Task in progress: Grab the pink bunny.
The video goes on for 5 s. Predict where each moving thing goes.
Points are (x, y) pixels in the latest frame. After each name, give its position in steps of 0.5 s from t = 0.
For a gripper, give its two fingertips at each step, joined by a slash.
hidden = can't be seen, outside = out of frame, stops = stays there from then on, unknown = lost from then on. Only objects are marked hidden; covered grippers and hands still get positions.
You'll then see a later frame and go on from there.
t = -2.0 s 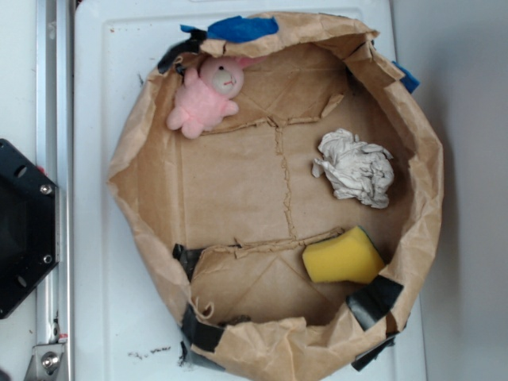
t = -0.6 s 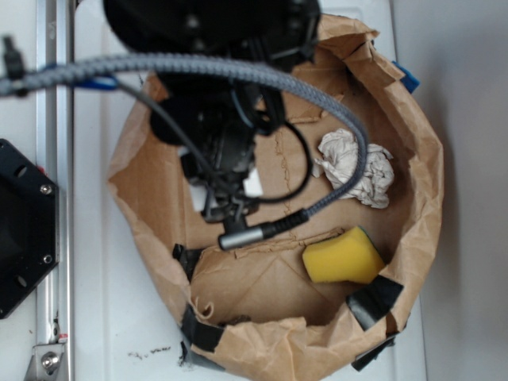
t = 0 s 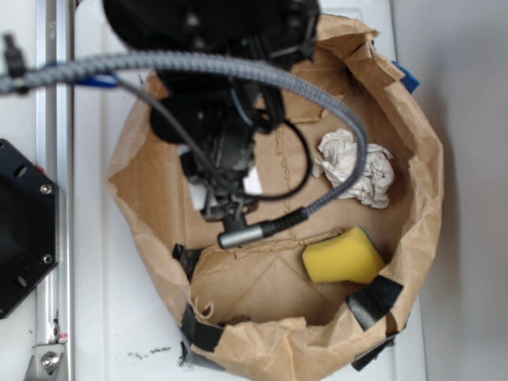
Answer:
robot's right gripper: (203, 66)/(232, 175) (204, 67)/(236, 174) (252, 103)/(338, 180) (233, 125)/(311, 183) (219, 124)/(293, 183) (219, 123)/(293, 182) (250, 153)/(314, 204) (217, 163)/(275, 214) (189, 134)/(245, 186) (209, 105)/(260, 160) (214, 88)/(261, 144)

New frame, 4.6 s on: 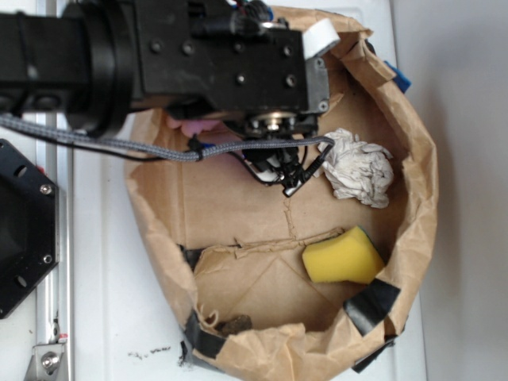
pink plush bunny: (207, 95) (208, 96) (209, 96) (215, 97) (217, 98) (218, 99) (221, 103) (232, 109) (245, 109) (242, 106) (238, 104)
robot's right gripper: (211, 102)/(262, 156) (209, 87)/(256, 143) (190, 79)/(239, 135) (206, 87)/(250, 137) (216, 97)/(255, 141) (217, 101)/(245, 131) (220, 102)/(245, 128) (238, 110)/(263, 132) (268, 111)/(283, 124) (271, 103)/(287, 118) (243, 84)/(279, 121)

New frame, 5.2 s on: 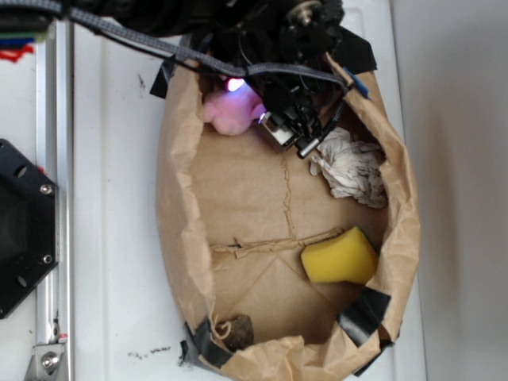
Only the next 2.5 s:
pink plush bunny: (237, 102) (228, 110) (220, 129) (226, 141) (243, 148) (259, 156)
robot's right gripper: (234, 81)/(277, 127) (219, 86)/(264, 135) (215, 109)/(258, 158) (202, 138)/(233, 171) (198, 153)/(227, 186) (276, 154)/(300, 201)

